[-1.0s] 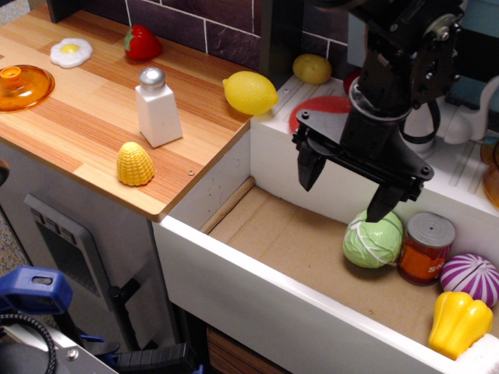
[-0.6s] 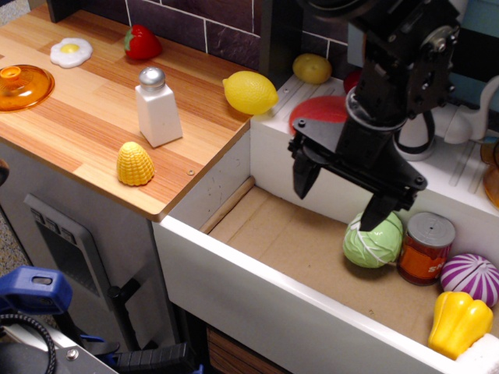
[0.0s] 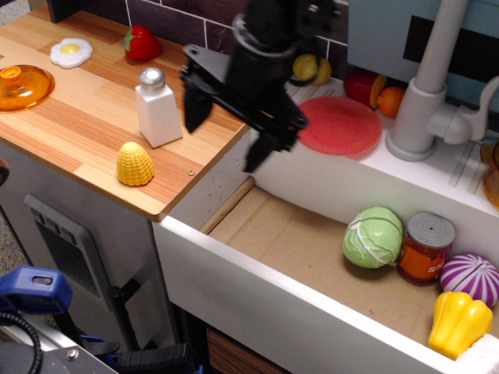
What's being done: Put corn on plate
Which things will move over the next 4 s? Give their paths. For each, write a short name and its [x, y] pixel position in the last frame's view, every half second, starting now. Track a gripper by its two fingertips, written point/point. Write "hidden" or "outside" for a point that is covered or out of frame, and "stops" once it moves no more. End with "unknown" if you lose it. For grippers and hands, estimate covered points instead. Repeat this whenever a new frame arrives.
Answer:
yellow toy corn: [135, 164] [135, 164] [135, 164] [135, 164] [135, 164] [142, 158] [188, 132] [287, 110] [317, 111]
black robot gripper: [191, 131]/[249, 171] [116, 133]/[168, 172] [89, 127]/[137, 161] [93, 142]/[137, 173] [97, 157]/[138, 185] [116, 162]/[149, 184] [161, 132]/[196, 161] [264, 108]/[292, 138] [296, 108]/[318, 137]

